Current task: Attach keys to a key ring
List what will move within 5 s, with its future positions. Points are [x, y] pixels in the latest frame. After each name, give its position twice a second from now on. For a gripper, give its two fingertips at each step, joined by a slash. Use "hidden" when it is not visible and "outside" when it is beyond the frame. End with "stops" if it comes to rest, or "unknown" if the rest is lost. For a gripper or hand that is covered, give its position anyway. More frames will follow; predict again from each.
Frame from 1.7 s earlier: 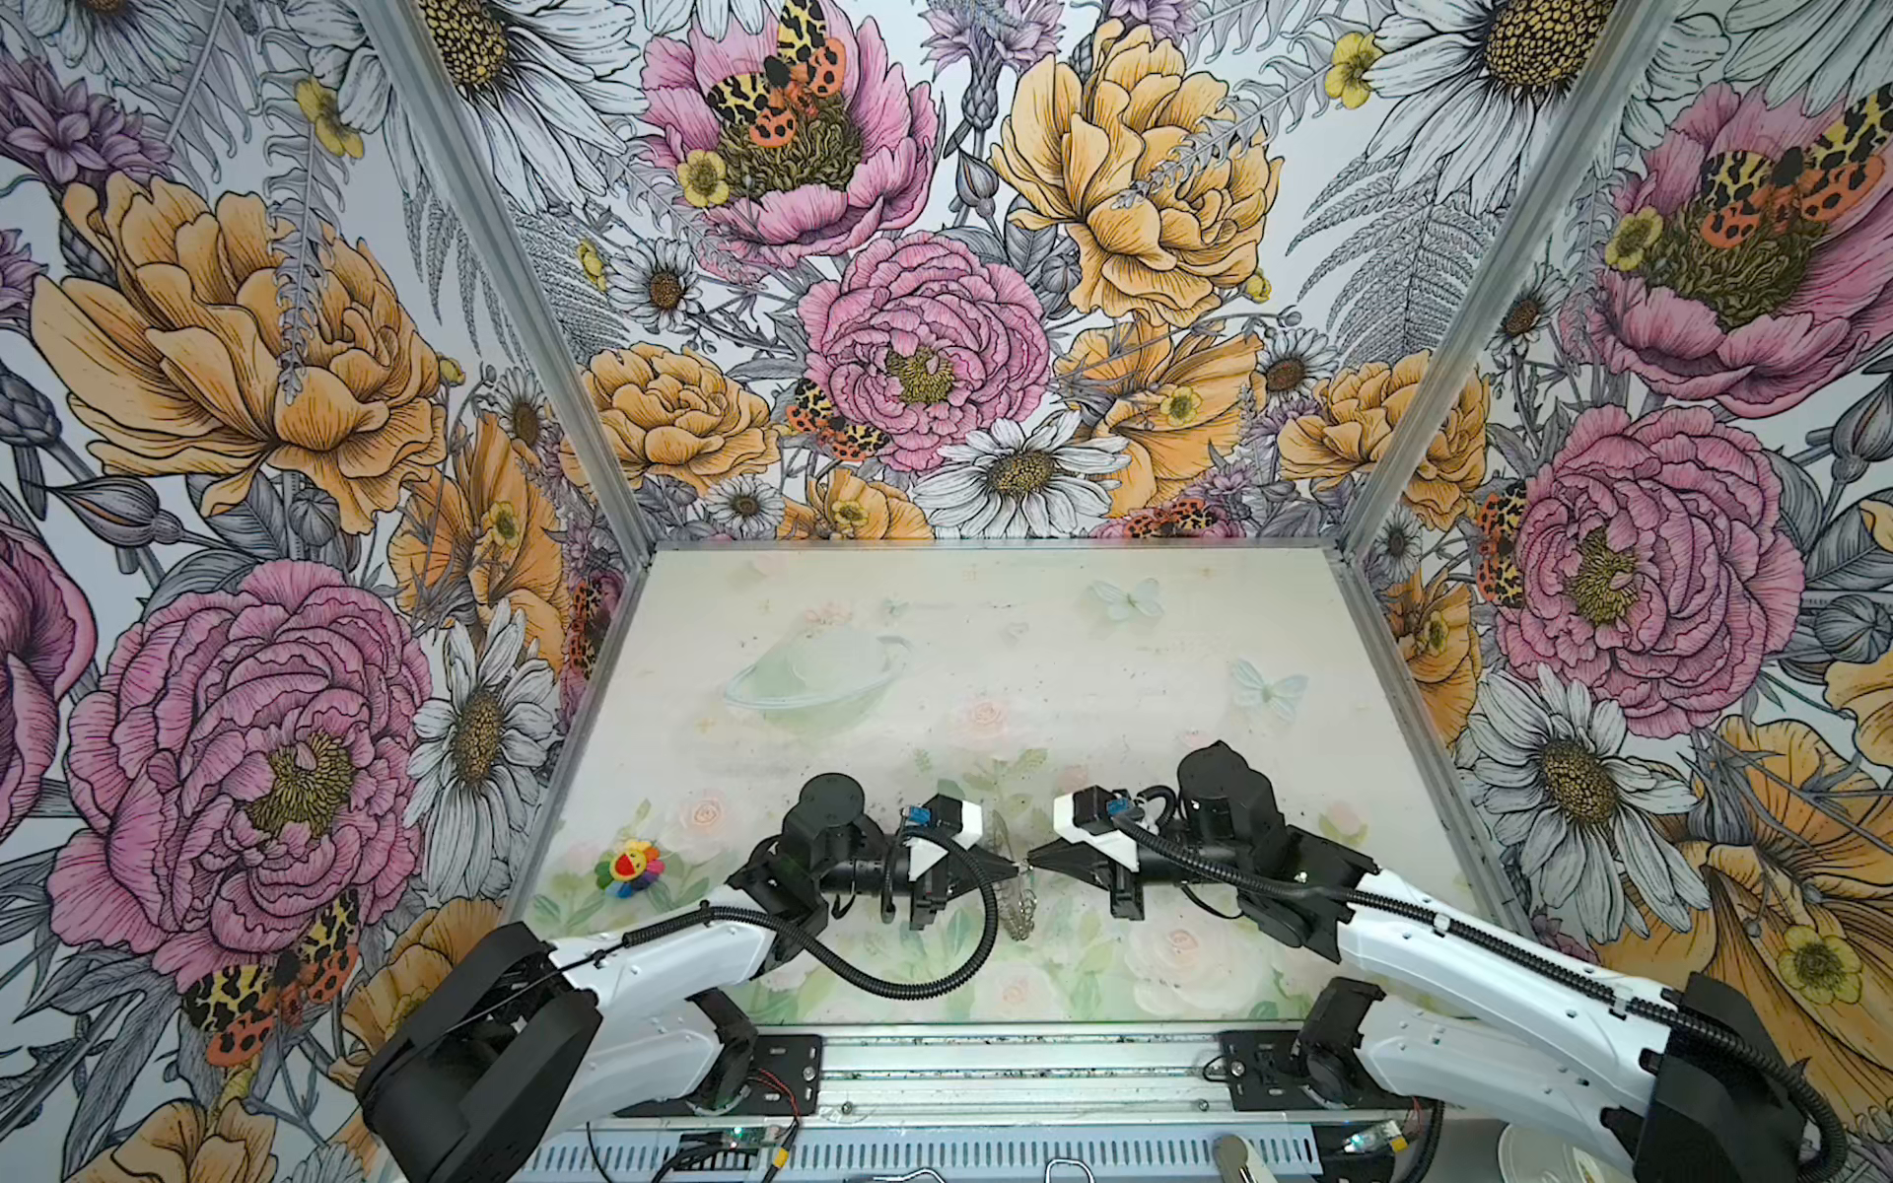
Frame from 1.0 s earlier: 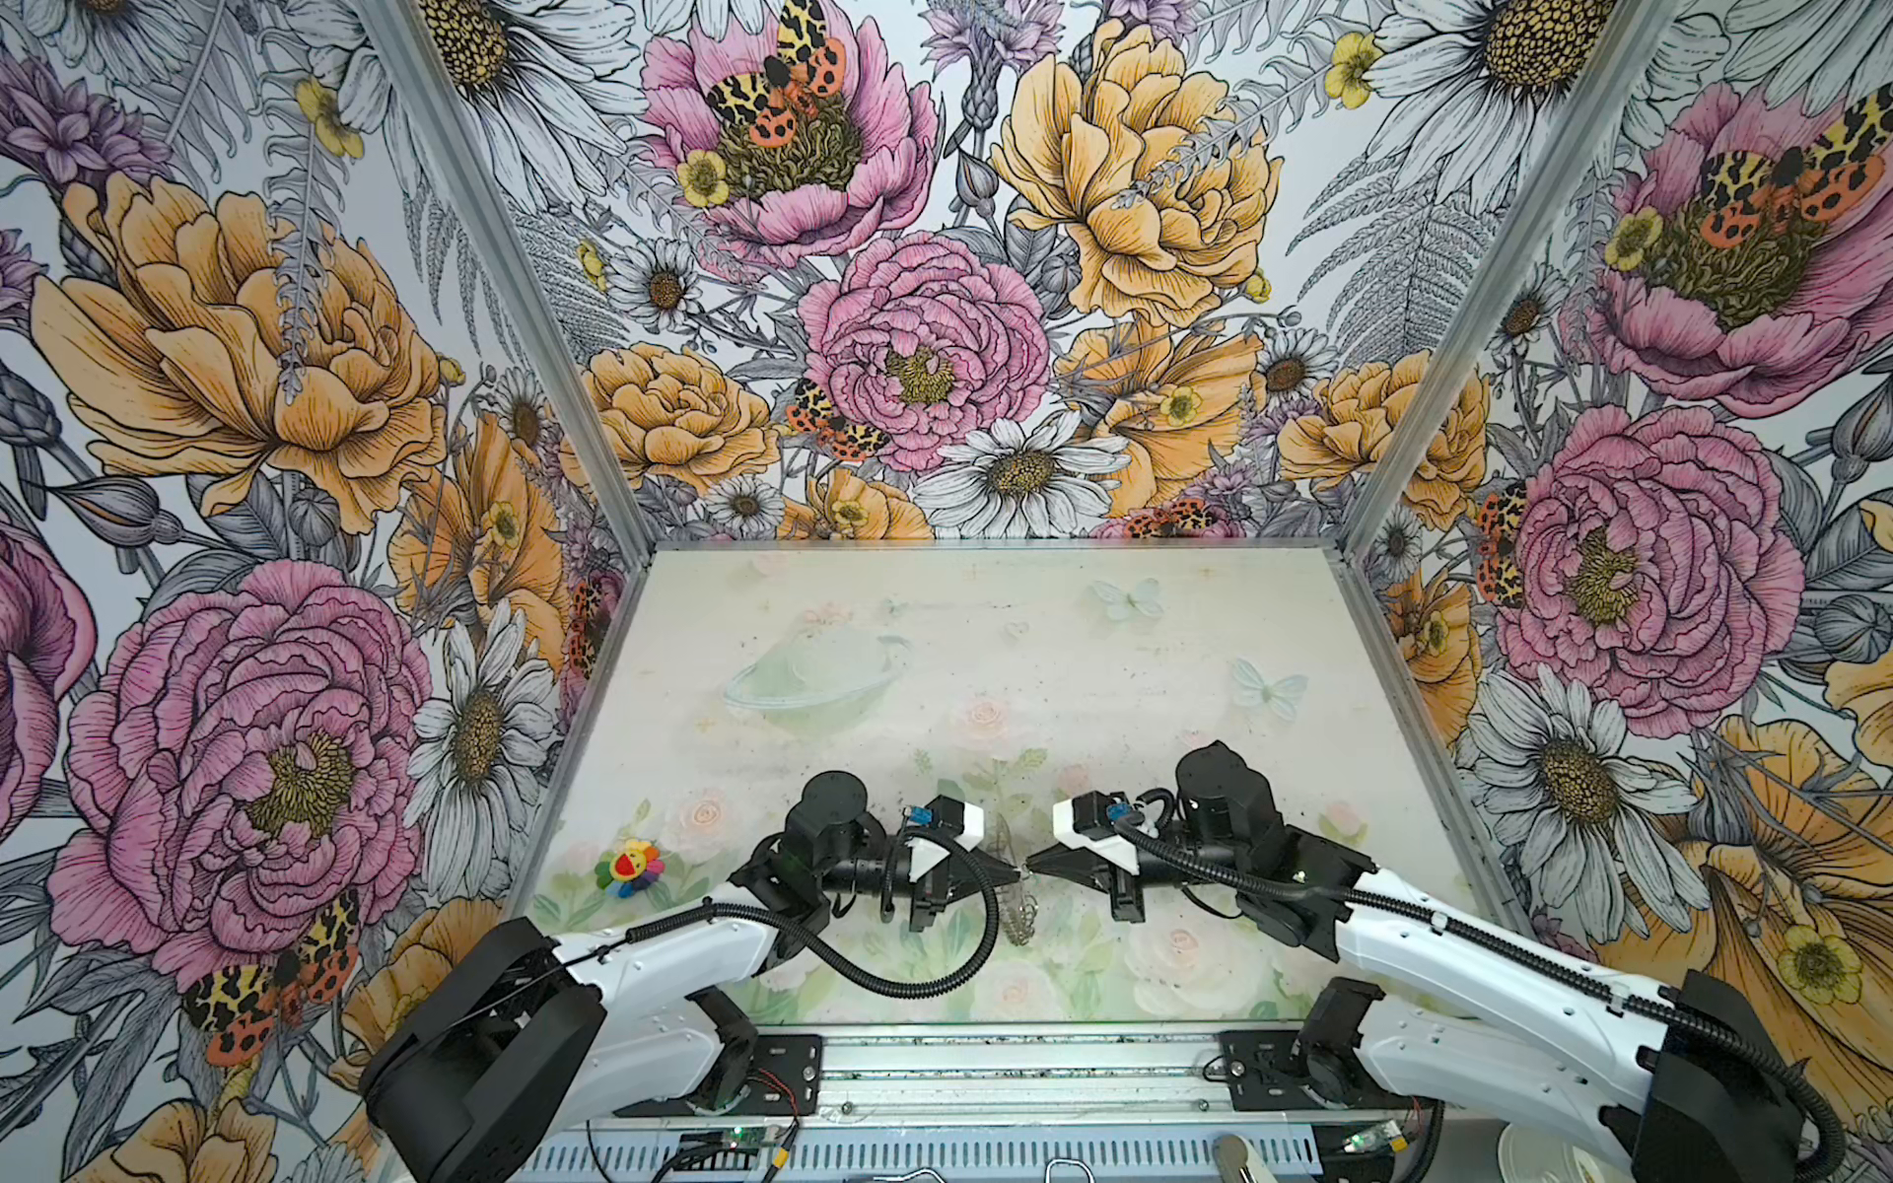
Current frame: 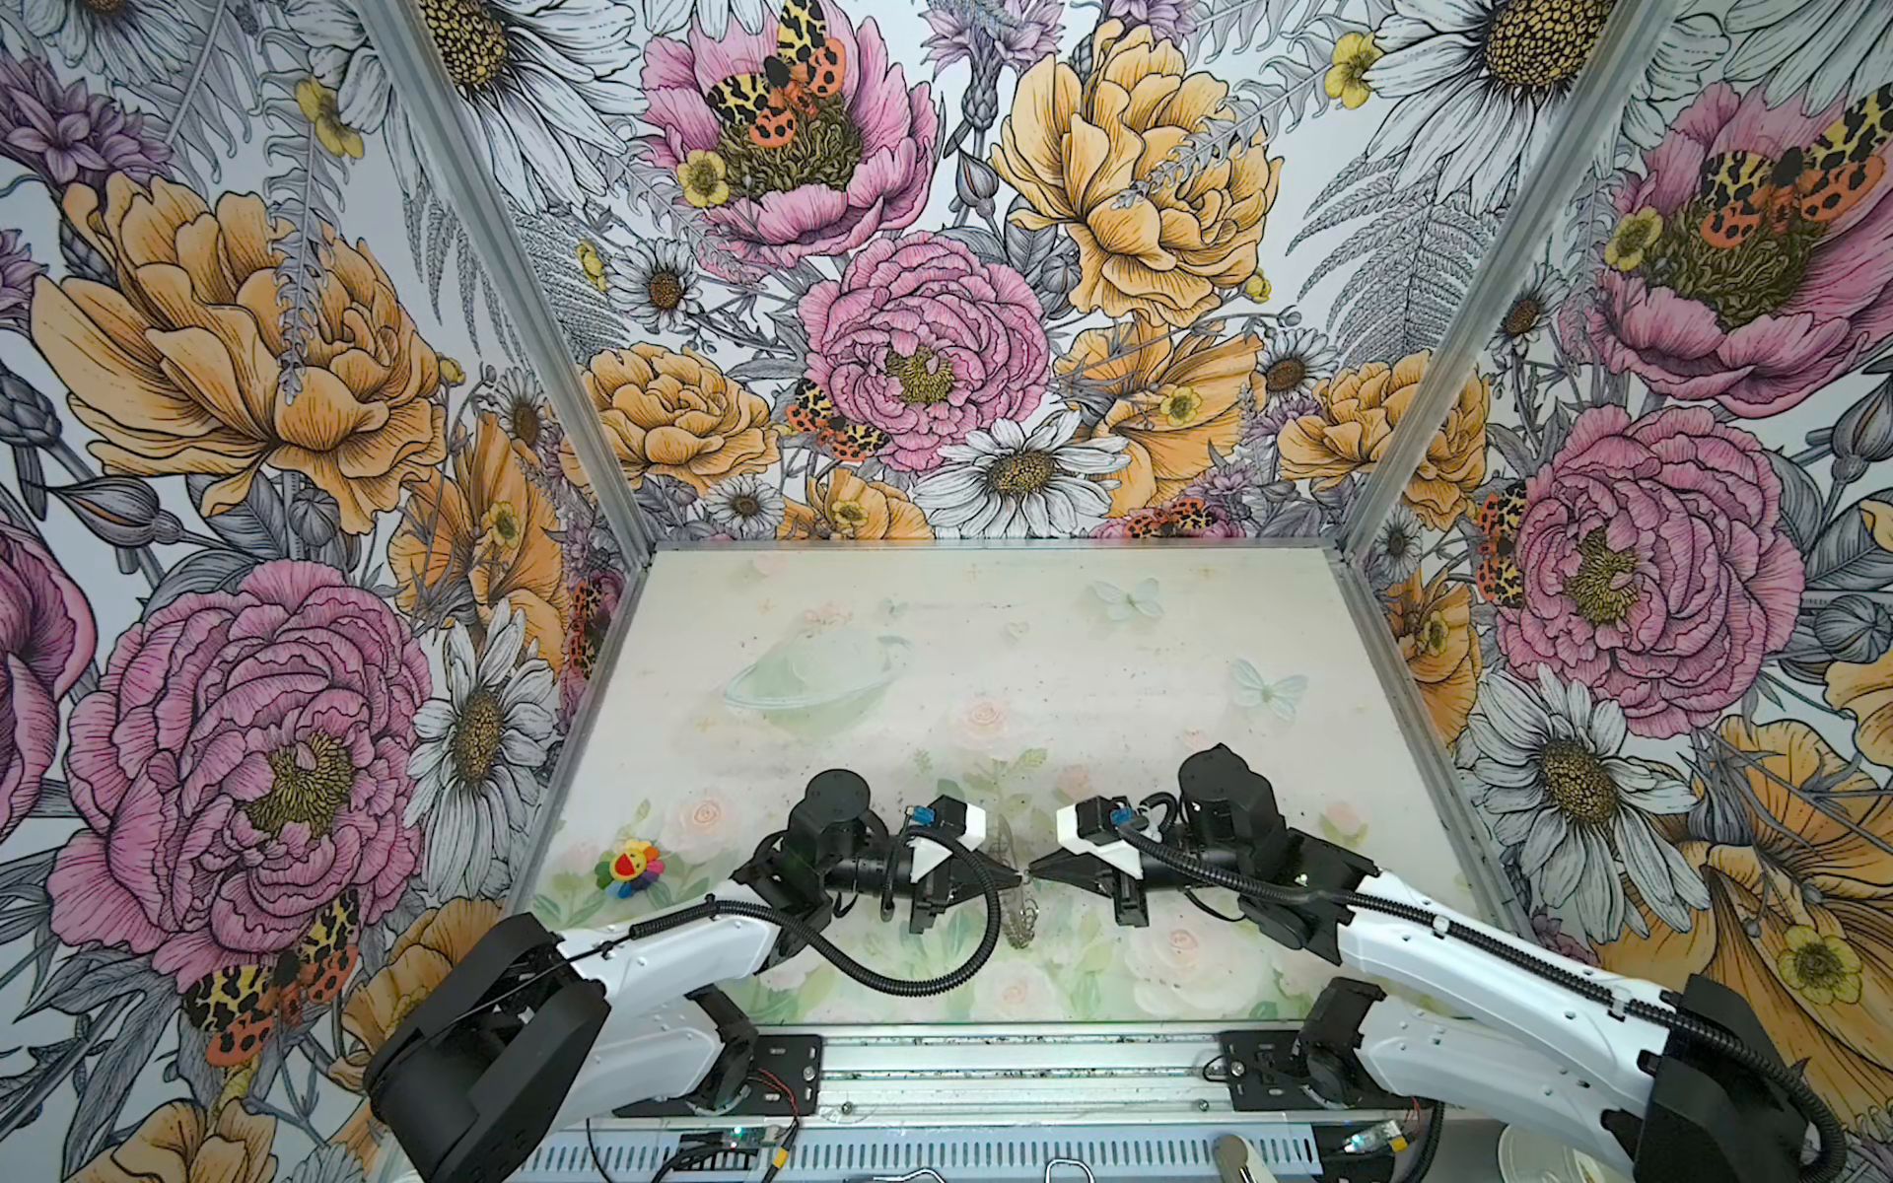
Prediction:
robot's right gripper: [1030, 872]/[1030, 871] [1030, 873]/[1030, 873] [1030, 876]/[1030, 875] [1029, 879]/[1029, 878] [1024, 888]/[1024, 887] [1020, 889]/[1020, 888] [1020, 888]/[1019, 887] [1021, 884]/[1021, 883] [1022, 875]/[1022, 867] [1029, 856]/[1031, 836] [1037, 856]/[1038, 833]

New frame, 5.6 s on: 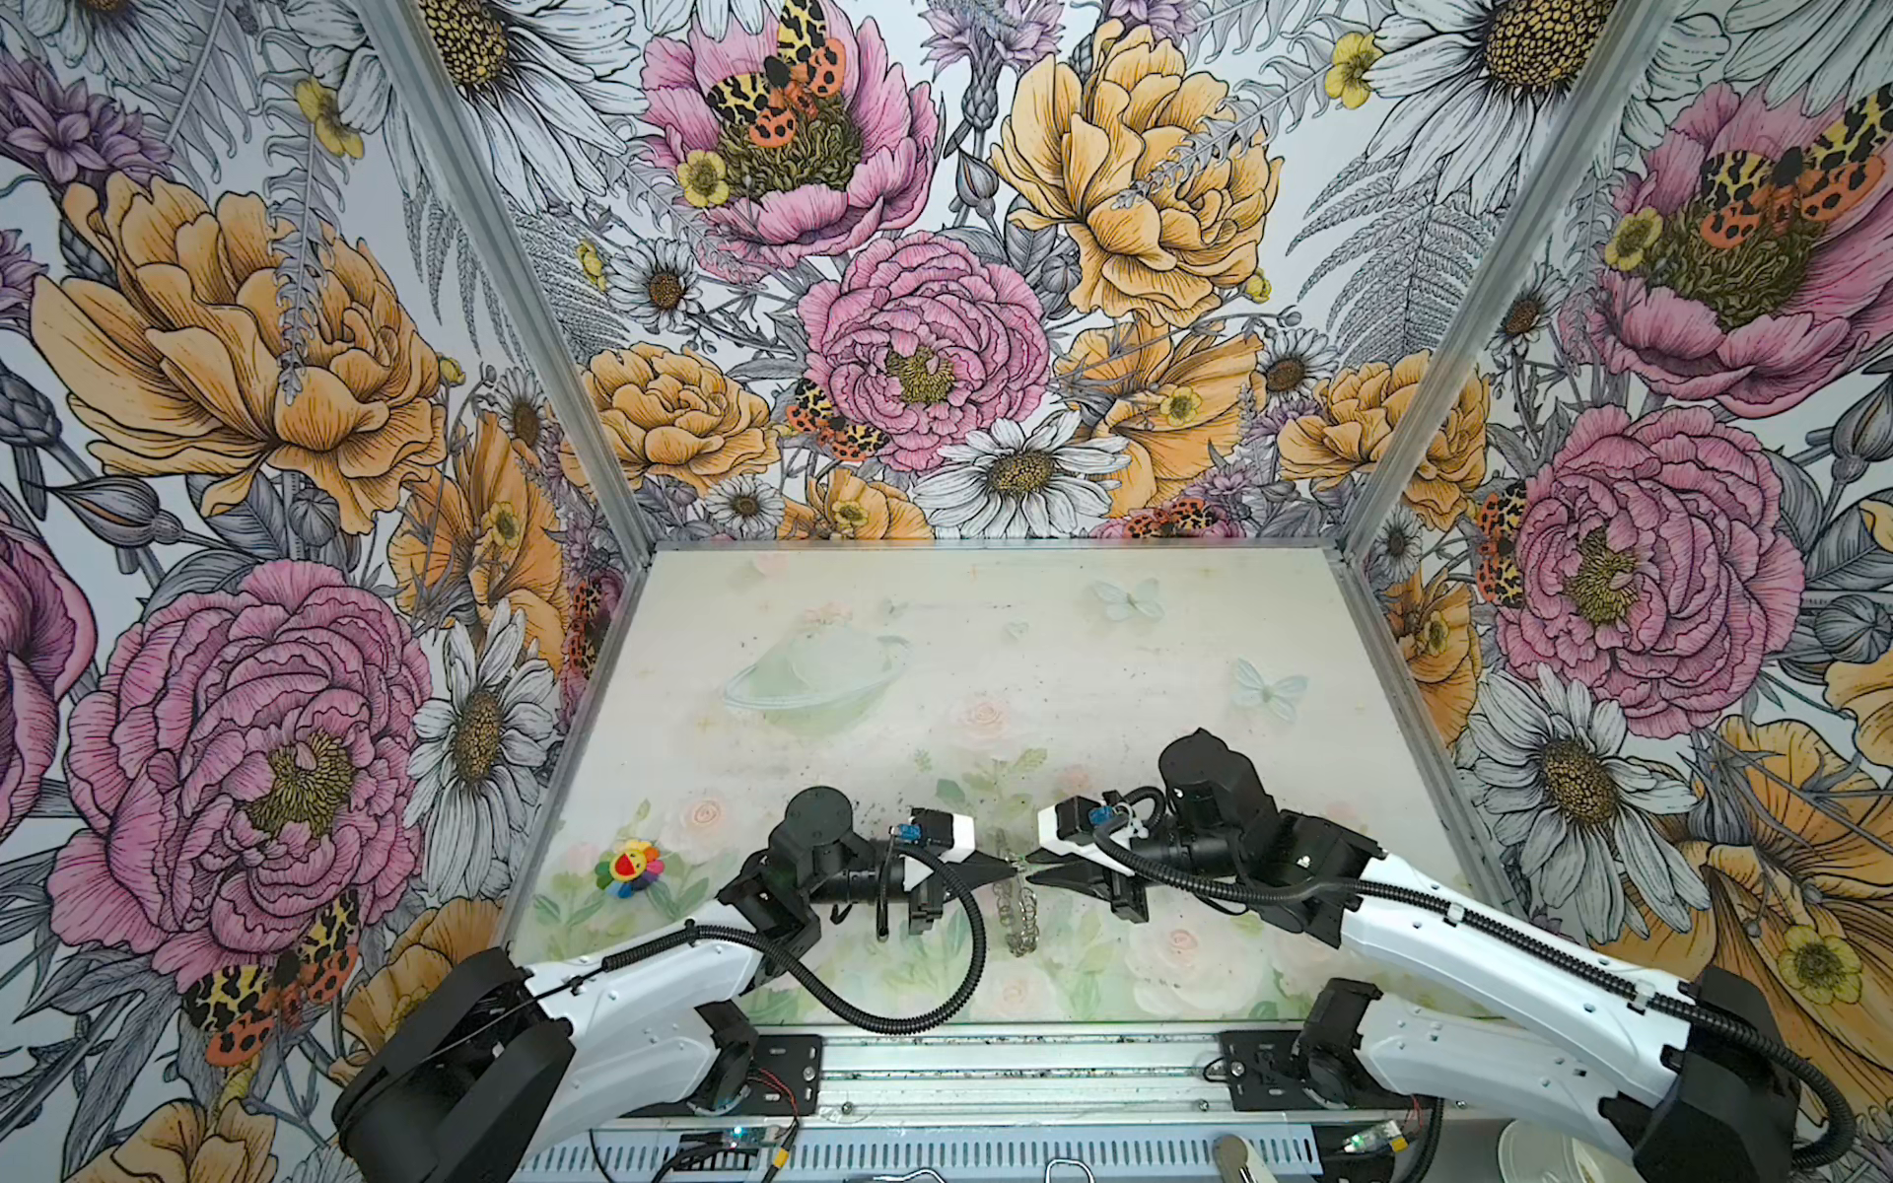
metal plate with key rings: [1014, 890] [1013, 892] [1014, 892] [1016, 889] [1012, 888] [1012, 885] [1012, 884] [1014, 882] [1015, 868] [1010, 851] [1007, 848]
robot's left gripper: [1014, 870]/[1014, 870] [1015, 874]/[1015, 874] [1016, 879]/[1016, 879] [1016, 879]/[1016, 879] [1015, 878]/[1015, 878] [1015, 878]/[1015, 878] [1014, 877]/[1014, 877] [1013, 868]/[1013, 876] [1006, 844]/[1009, 864] [985, 771]/[1000, 788] [982, 784]/[1000, 784]
robot's right gripper: [1028, 878]/[1027, 863] [1023, 881]/[1022, 867] [1018, 880]/[1018, 870] [1017, 880]/[1017, 872] [1017, 875]/[1017, 872] [1017, 876]/[1017, 870] [1016, 872]/[1016, 871] [1017, 862]/[1017, 861] [1024, 842]/[1024, 842] stops

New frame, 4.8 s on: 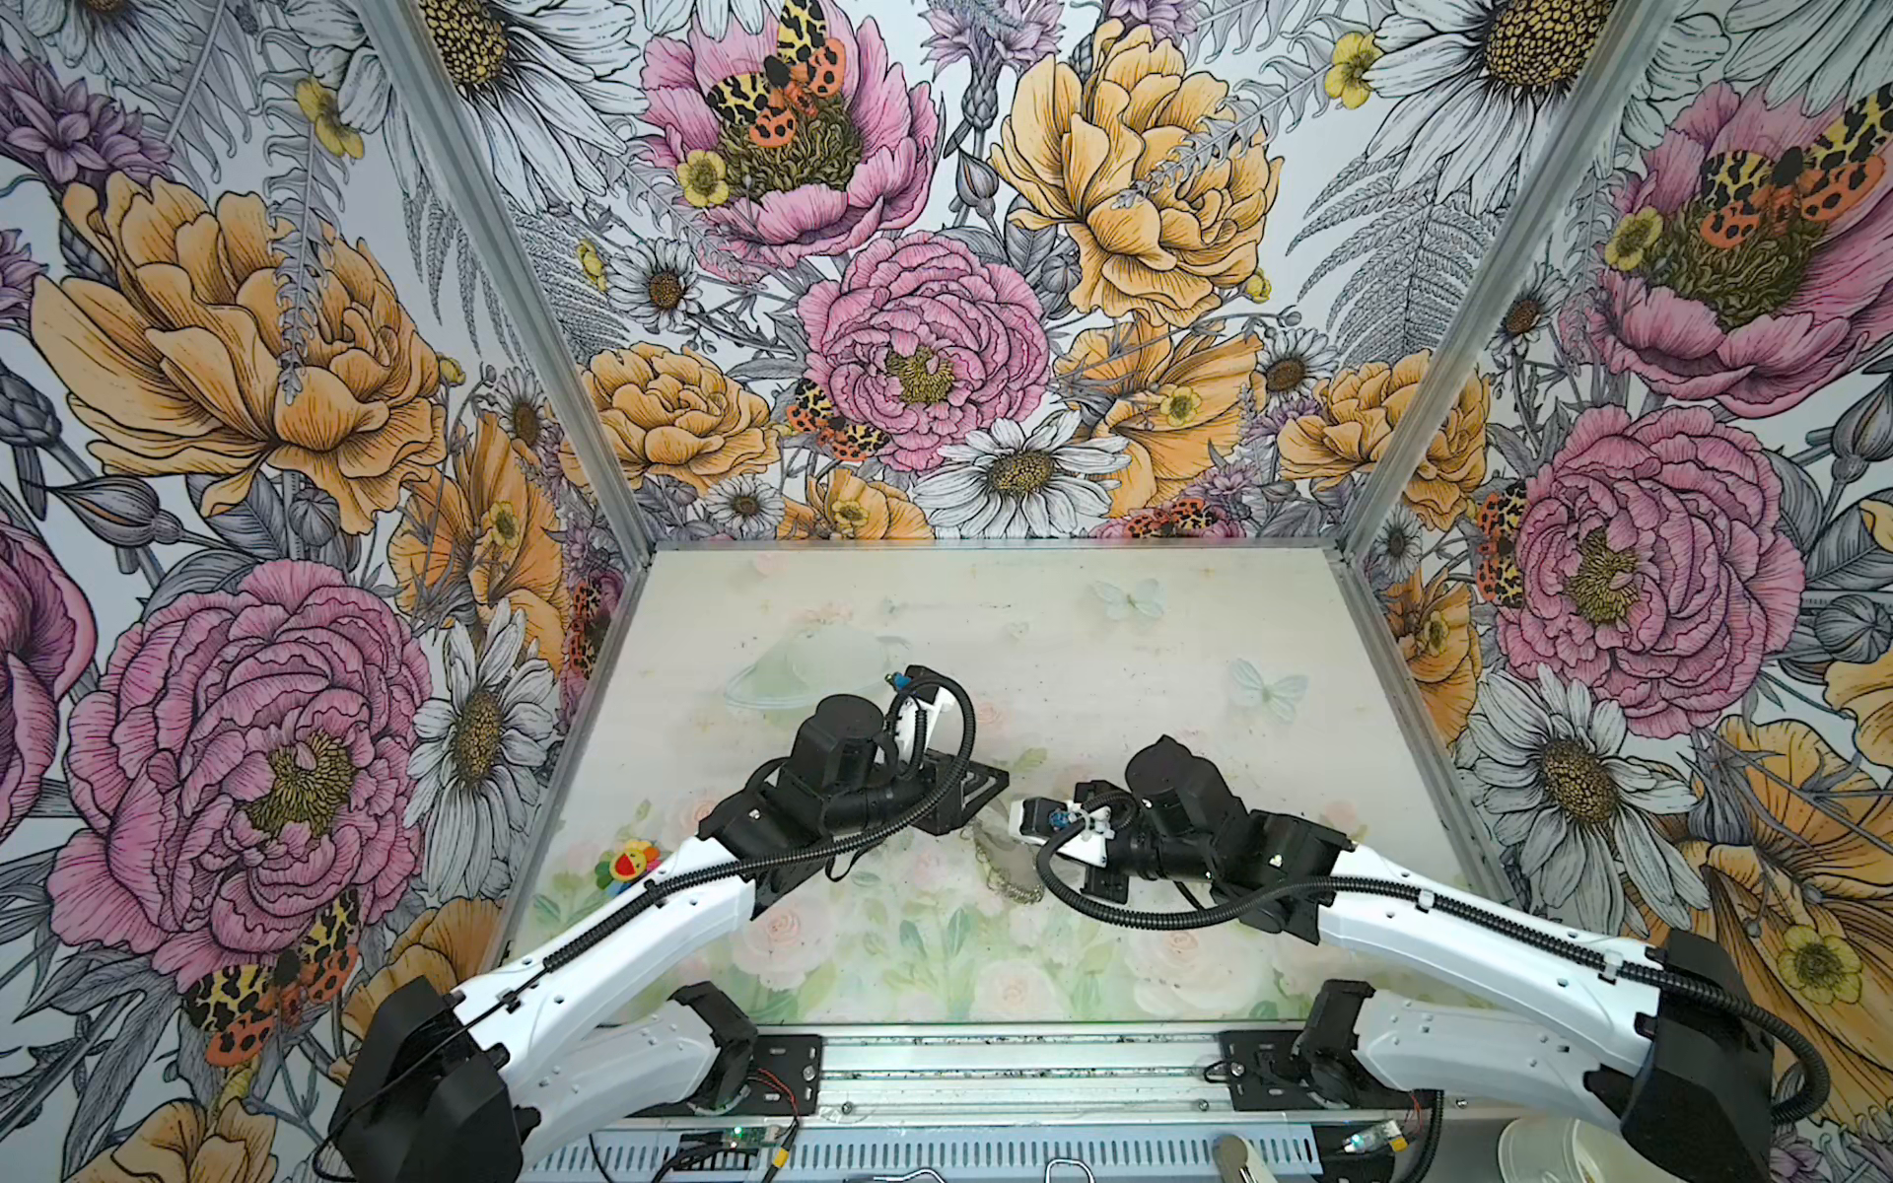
robot's left gripper: [988, 774]/[1006, 779] [987, 813]/[1005, 811] [995, 818]/[1007, 817] [1007, 825]/[1009, 825] [995, 823]/[995, 823] [988, 822]/[990, 822] [961, 814]/[971, 813] [986, 774]/[1005, 784] [1000, 829]/[1006, 838] [1010, 822]/[1012, 828] [1017, 840]/[1019, 846]

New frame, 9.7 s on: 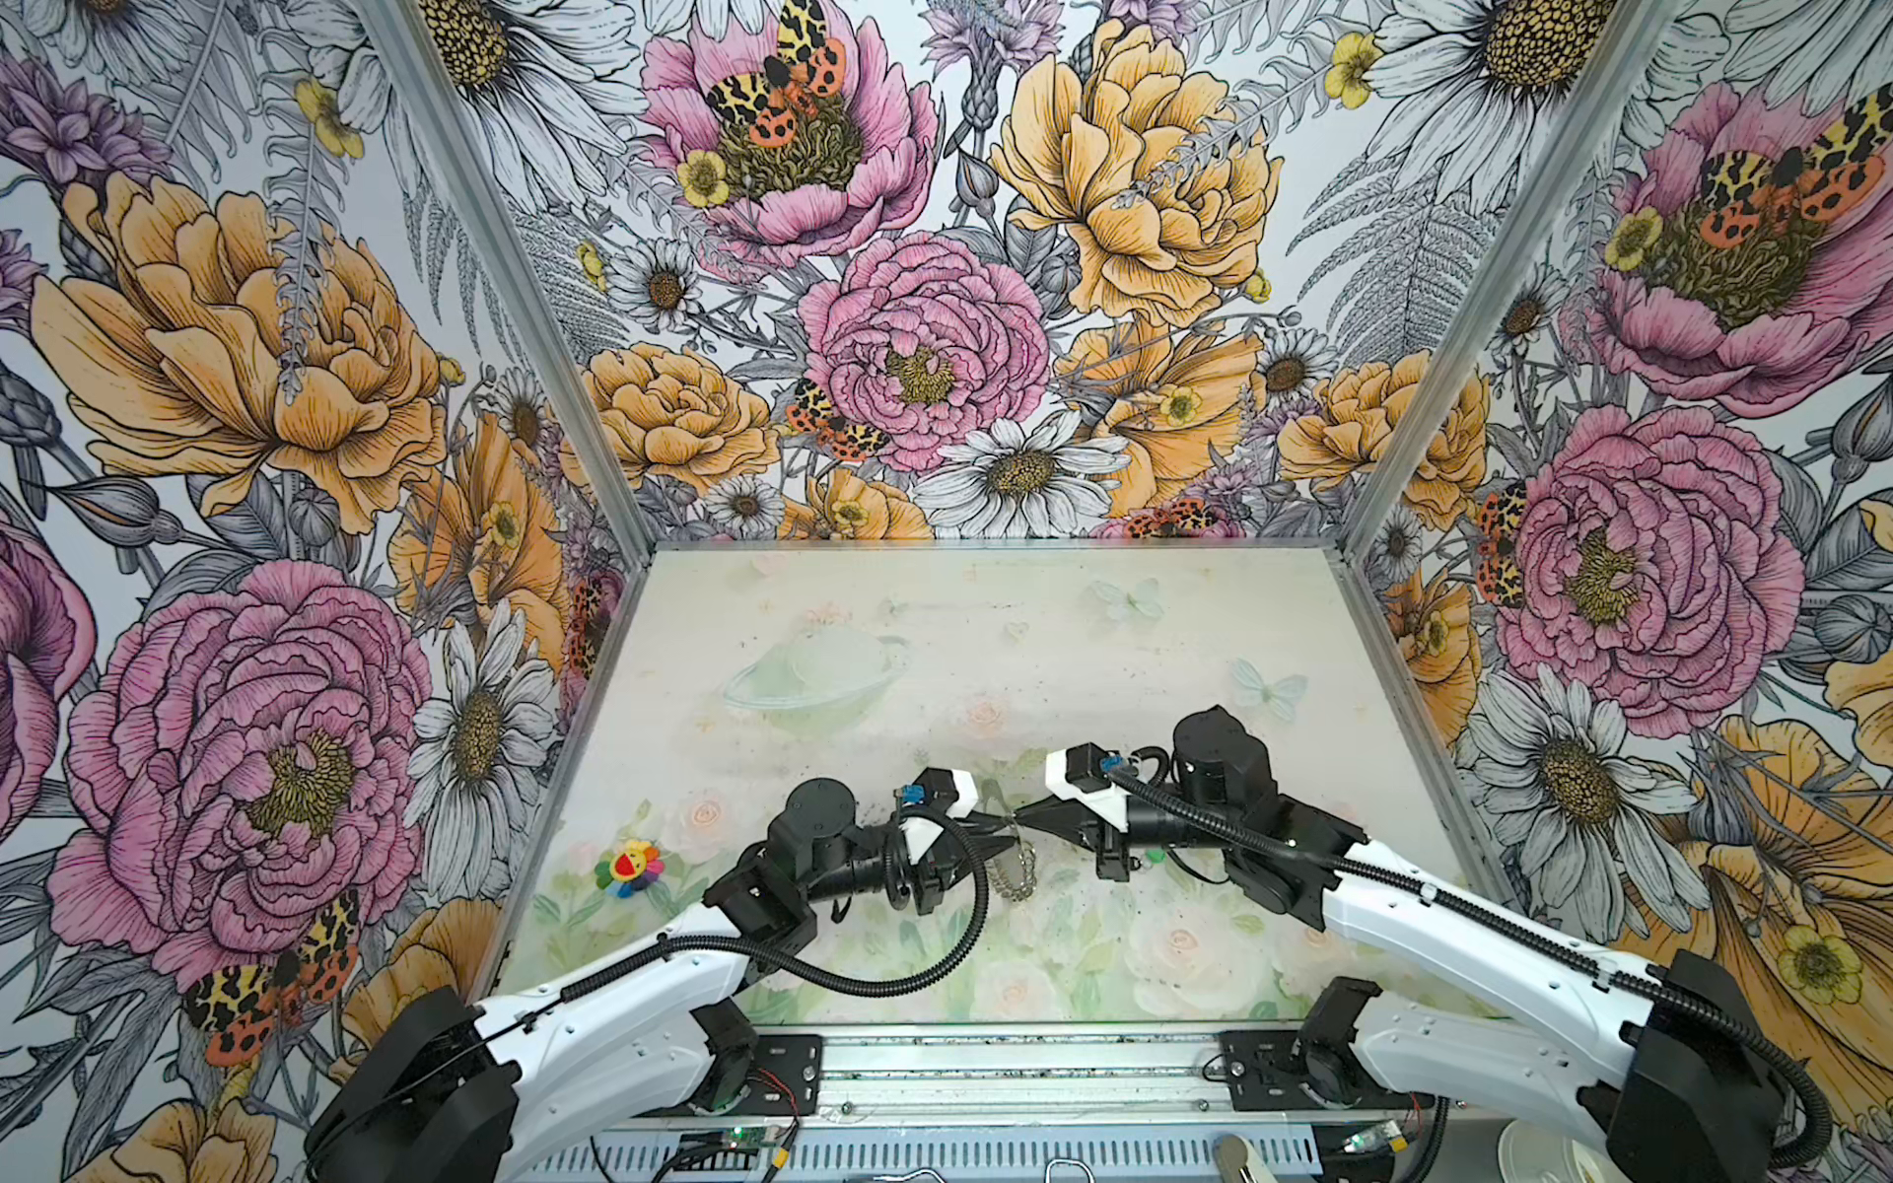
robot's left gripper: [1007, 823]/[1012, 839] [982, 815]/[988, 831] [994, 826]/[1001, 844] [1005, 837]/[1011, 858] [985, 804]/[998, 842] [972, 758]/[997, 792] [958, 765]/[987, 793] [926, 769]/[954, 784] [965, 833]/[998, 845] [955, 874]/[995, 872] [962, 883]/[996, 878]
robot's right gripper: [1016, 817]/[1016, 816] [1017, 824]/[1017, 823] [1017, 835]/[1017, 834] [1015, 836]/[1015, 835] [1017, 841]/[1017, 841] [1020, 839]/[1020, 838] [1002, 894]/[1002, 893] stops

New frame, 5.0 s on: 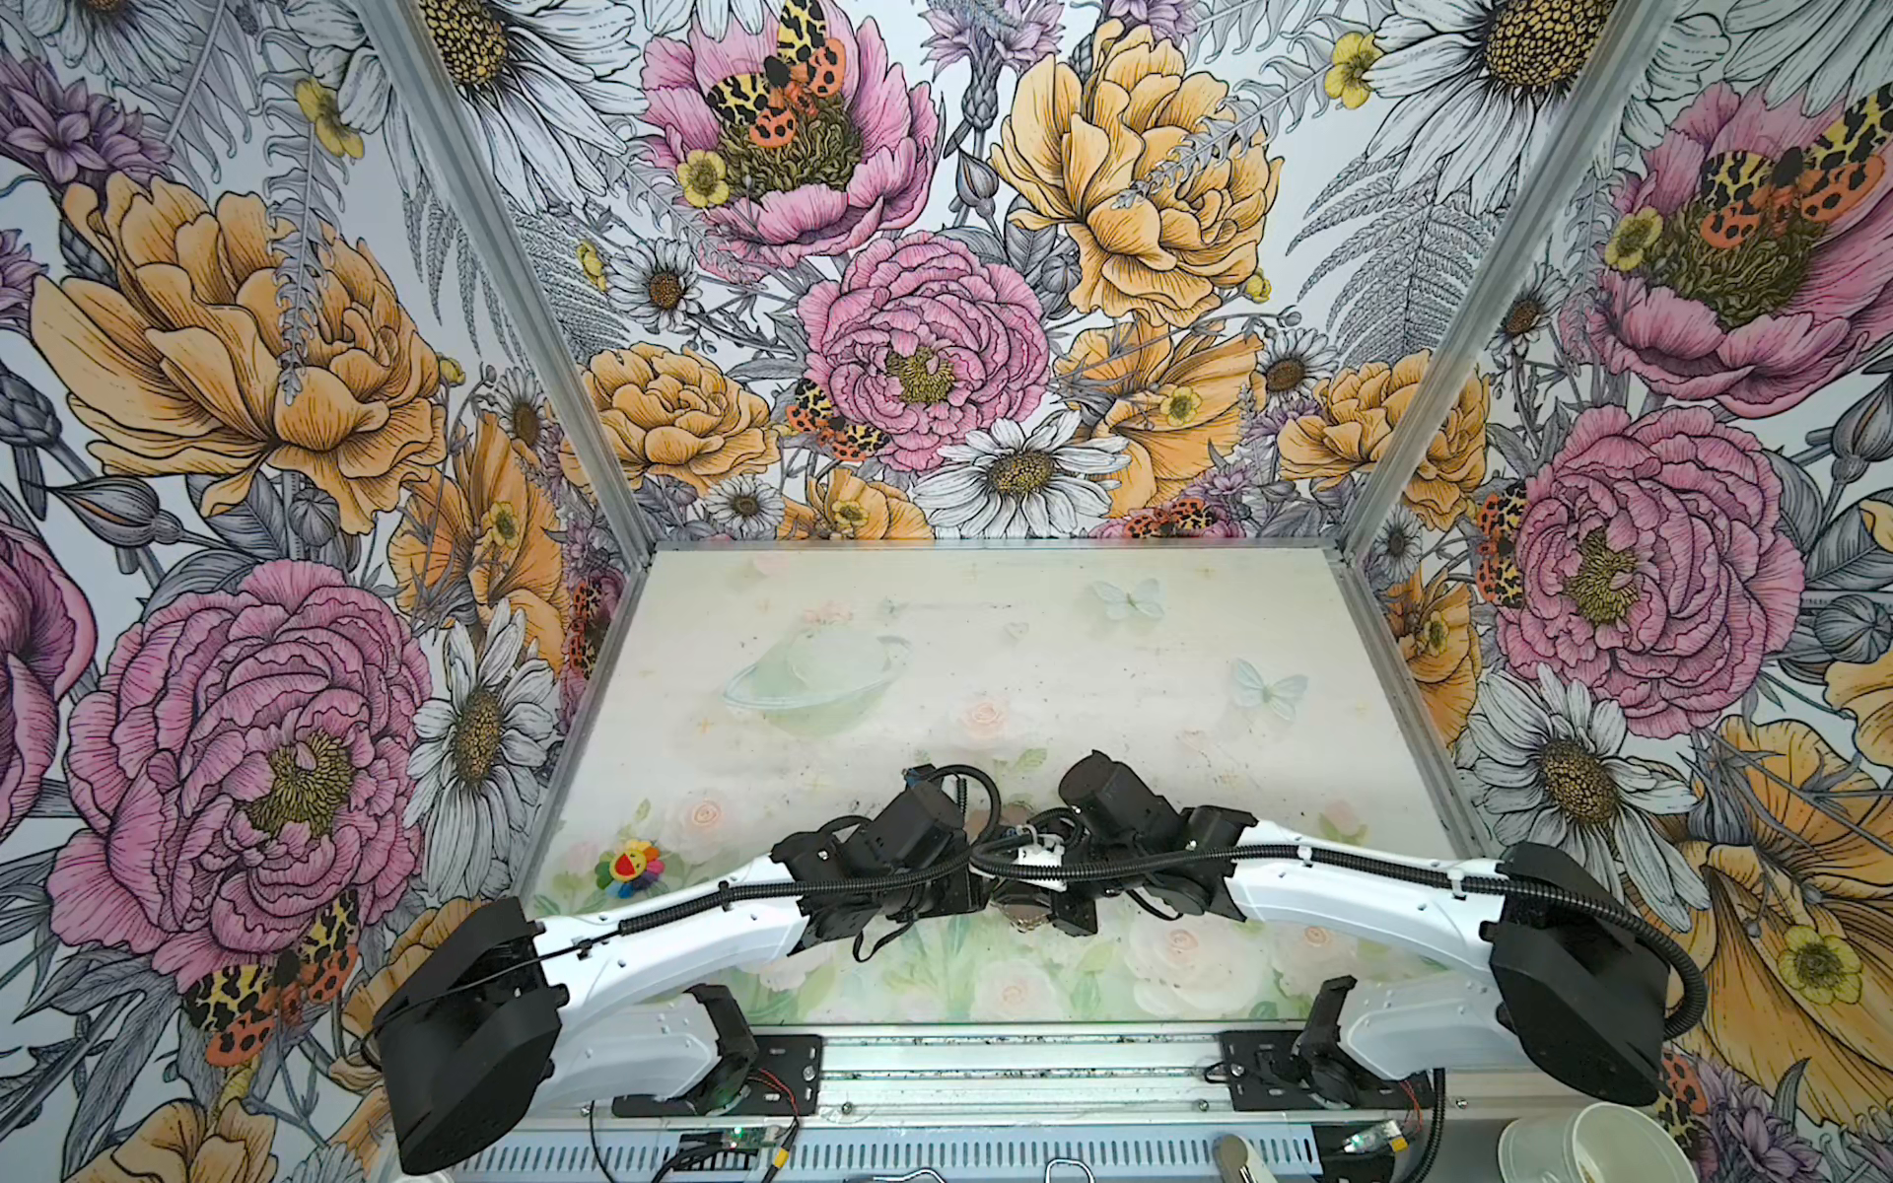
metal plate with key rings: [1021, 864] [1017, 864] [1014, 852] [1012, 843] [1013, 839] [1014, 840] [1007, 834] [984, 834] [999, 841] [995, 867] [989, 865]
key with green tag: hidden hidden hidden hidden hidden hidden [978, 817] [976, 800] [985, 828] [988, 850] [991, 859]
robot's left gripper: [961, 883]/[996, 879] [981, 879]/[992, 877] [982, 872]/[988, 870] [969, 864]/[983, 861] [975, 871]/[988, 867] [977, 858]/[985, 855] [952, 851]/[967, 846] [934, 794]/[950, 800] [964, 799]/[973, 810] [980, 817]/[987, 832] [993, 839]/[995, 847]
robot's right gripper: [997, 898]/[997, 898] [999, 894]/[999, 893] [999, 886]/[999, 885] [1003, 872]/[1003, 872] [994, 877]/[994, 876] [994, 862]/[994, 862] [995, 815]/[995, 814] [998, 792]/[999, 792] [998, 810]/[998, 809] [996, 828]/[996, 827] [1000, 833]/[1000, 832]

